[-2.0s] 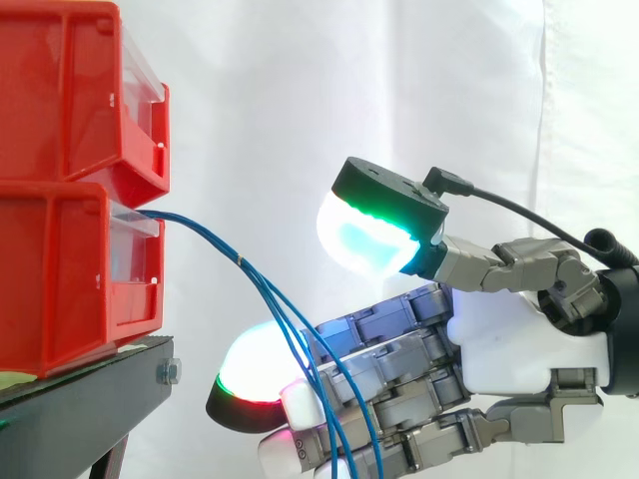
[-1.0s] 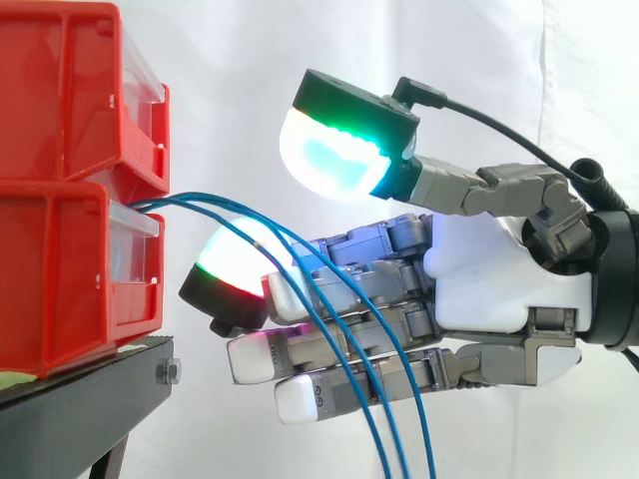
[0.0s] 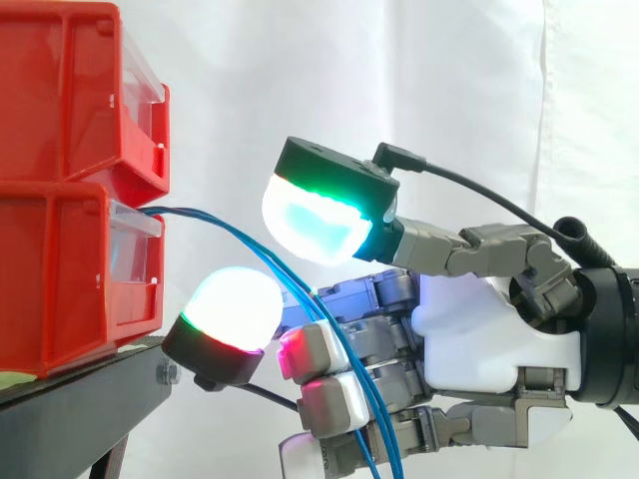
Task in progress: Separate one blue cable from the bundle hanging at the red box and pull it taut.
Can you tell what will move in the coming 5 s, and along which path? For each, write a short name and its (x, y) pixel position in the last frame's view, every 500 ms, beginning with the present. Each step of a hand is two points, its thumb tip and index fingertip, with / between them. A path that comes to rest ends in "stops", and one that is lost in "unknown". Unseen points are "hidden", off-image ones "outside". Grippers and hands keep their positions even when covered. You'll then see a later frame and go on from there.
plain blue cable: (305, 304) (309, 304) (329, 290) (351, 250) (368, 218) (375, 217) (376, 211) (376, 207) (374, 208) (371, 209) (368, 213)
plain blue cable: (313, 297) (309, 303) (334, 287) (363, 247) (377, 215) (382, 215) (385, 207) (388, 203) (384, 208) (344, 245) (272, 310)
blue cable with tape marker: (316, 304) (310, 307) (335, 291) (357, 257) (375, 236) (381, 235) (379, 233) (376, 231) (373, 234) (330, 267) (252, 323)
five-fingered robot hand: (288, 229)/(232, 290) (305, 245)/(254, 314) (310, 217)/(266, 271) (326, 199)/(288, 230) (335, 177)/(316, 206) (343, 165)/(329, 206) (343, 155)/(336, 204) (345, 169)/(340, 201) (350, 172)/(341, 204) (355, 175)/(340, 208) (374, 162)/(330, 206)

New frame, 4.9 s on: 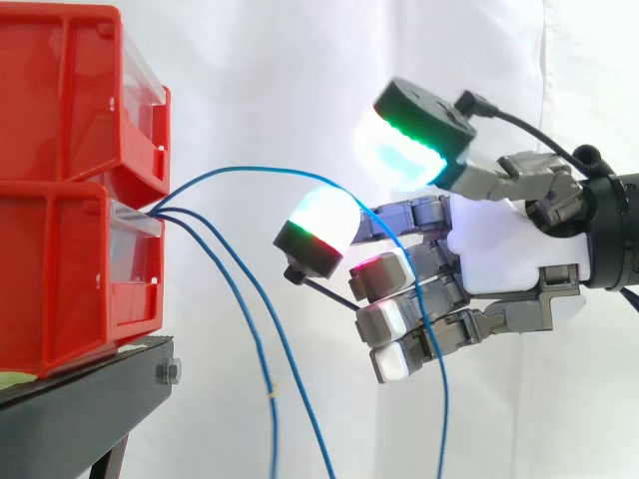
plain blue cable: (367, 212) (372, 217) (376, 222) (379, 225) (372, 222) (374, 221) (383, 220) (378, 213) (383, 211) stops
five-fingered robot hand: (376, 162)/(329, 206) (364, 166)/(332, 210) (352, 170)/(335, 214) (346, 187)/(341, 219) (350, 186)/(343, 224) (351, 182)/(341, 222) (348, 183)/(340, 216) (349, 182)/(340, 213) (351, 181)/(345, 210) stops

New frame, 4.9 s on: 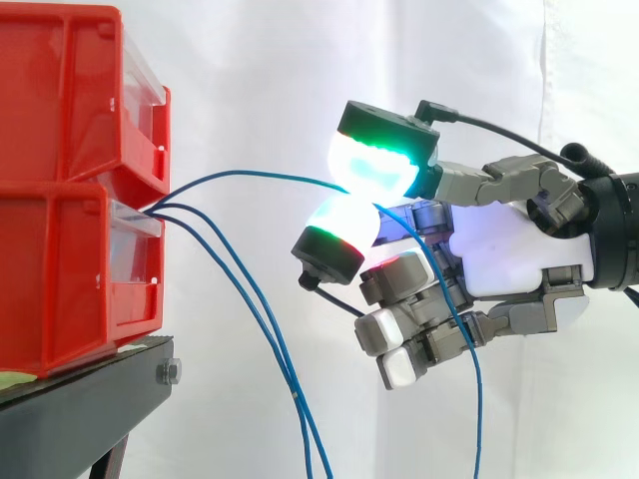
plain blue cable: (386, 212) (386, 213) (386, 214) (386, 215) (386, 215) (386, 216) (387, 219) (387, 223) (388, 227) stops
five-fingered robot hand: (353, 182)/(349, 212) (354, 183)/(349, 213) (354, 184)/(349, 214) (354, 185)/(350, 215) (355, 186)/(350, 216) (355, 187)/(351, 217) (356, 190)/(352, 220) (358, 195)/(353, 224) (359, 199)/(354, 229) stops

